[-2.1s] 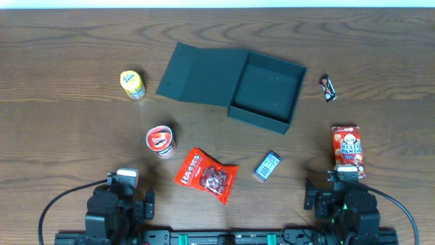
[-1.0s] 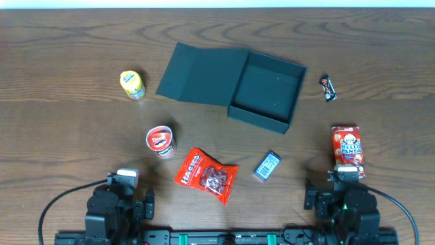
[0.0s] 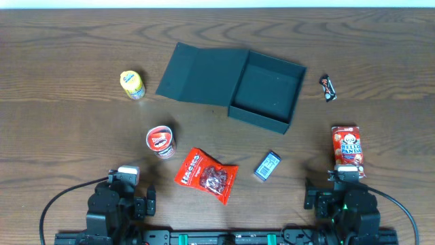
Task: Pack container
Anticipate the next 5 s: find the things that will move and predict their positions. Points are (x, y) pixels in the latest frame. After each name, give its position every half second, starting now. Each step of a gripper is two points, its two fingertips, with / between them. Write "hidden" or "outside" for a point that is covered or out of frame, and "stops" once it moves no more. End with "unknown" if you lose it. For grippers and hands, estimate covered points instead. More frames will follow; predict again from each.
robot's left gripper: (118, 178)/(152, 183) (118, 178)/(152, 183) (118, 178)/(152, 183) (119, 178)/(153, 183) (124, 174)/(157, 178) (115, 175)/(151, 182) (144, 174)/(173, 176) (151, 184)/(174, 173) (153, 201)/(173, 175) (190, 191)/(210, 161) (202, 186)/(216, 155)
robot's right gripper: (308, 180)/(345, 179) (309, 173)/(345, 173) (308, 163)/(343, 165) (307, 161)/(341, 165) (306, 159)/(341, 164) (307, 161)/(340, 167) (314, 161)/(349, 168) (318, 161)/(353, 169) (314, 165)/(351, 169) (311, 168)/(347, 172) (311, 168)/(347, 172)

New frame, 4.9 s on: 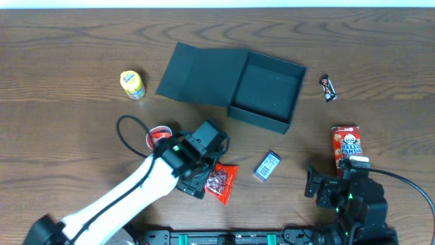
red Hacks candy bag: (207, 176) (208, 177) (209, 176) (211, 176) (216, 170) (231, 144) (256, 90) (267, 73) (267, 74) (264, 77) (261, 78)
robot's left gripper: (202, 185)/(215, 154) (207, 185)/(220, 156) (207, 186)/(217, 165) (210, 185)/(217, 172) (220, 175)/(221, 174) (232, 147)/(232, 146) (261, 82)/(261, 82) (275, 65)/(275, 65) (271, 73)/(272, 72) (269, 73)/(272, 69) (277, 70)/(288, 58)

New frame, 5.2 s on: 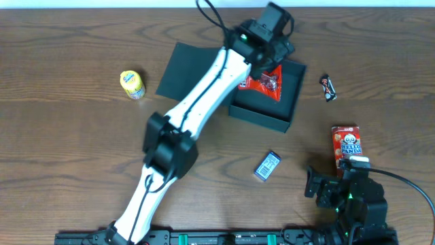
robot's left gripper: (259, 66)/(283, 48) (169, 71)/(210, 56) (132, 99)/(177, 88) (122, 181)/(160, 168) (204, 160)/(238, 156) (197, 149)/(229, 142) (197, 150)/(227, 143) (193, 146)/(223, 139) (187, 140)/(215, 131) (192, 131)/(220, 121) (188, 128)/(215, 118)
robot's right gripper: (311, 168)/(347, 172) (311, 168)/(347, 172) (311, 168)/(347, 172) (311, 168)/(347, 172) (309, 160)/(344, 166) (304, 136)/(337, 145) (307, 82)/(341, 87) (311, 62)/(342, 68) (311, 44)/(342, 49) (303, 61)/(331, 64) (302, 69)/(330, 73)

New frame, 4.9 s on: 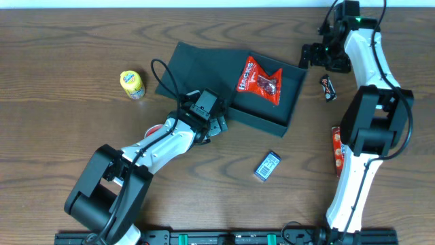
red Hacks candy bag: (260, 82) (257, 87) (254, 91) (251, 96) (245, 97) stops
small black candy bar: (328, 88) (327, 90) (326, 93) (325, 97) stops
robot's left gripper: (191, 130)/(218, 121) (182, 120)/(208, 108) (184, 112)/(211, 100) (178, 101)/(205, 89) (180, 93)/(208, 83) (157, 83)/(191, 75) (127, 143)/(166, 139) (140, 171)/(174, 165) (142, 166)/(174, 158) (145, 157)/(175, 147) (142, 144)/(171, 132)
robot's right gripper: (302, 66)/(330, 70) (295, 74)/(322, 80) (289, 85)/(315, 94) (278, 96)/(305, 101) (271, 96)/(298, 100) (300, 62)/(334, 61) (312, 122)/(354, 113) (309, 144)/(348, 144) (307, 144)/(345, 145) (307, 142)/(344, 143) (307, 140)/(345, 141)

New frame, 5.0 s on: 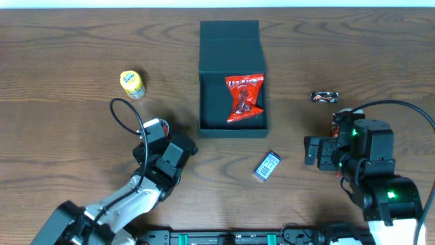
small red Pringles can: (159, 135) (159, 134) (158, 133) (159, 132) (159, 131) (161, 129) (164, 127) hidden (217, 111) (211, 111) (211, 113)
robot's left gripper: (143, 143)/(171, 131) (147, 139)/(174, 129) (148, 139)/(173, 130) (152, 138)/(172, 131) (153, 138)/(171, 131) (154, 137)/(172, 131) (159, 139)/(177, 136) (191, 102)/(212, 103) (207, 107)/(224, 110) (203, 110)/(219, 112) (203, 115)/(218, 116)

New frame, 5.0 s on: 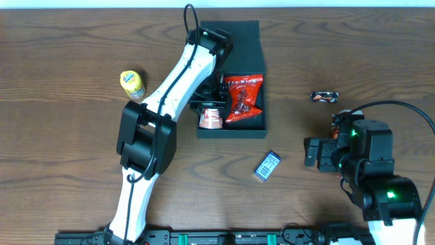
robot's left gripper: (203, 115)/(218, 116) (203, 115)/(218, 116) (198, 115)/(223, 117) (197, 112)/(227, 114) (215, 79)/(245, 81) (215, 78)/(244, 81) (213, 83)/(241, 87) (207, 93)/(236, 96) (207, 85)/(238, 88) (182, 77)/(217, 83) (142, 92)/(184, 96)

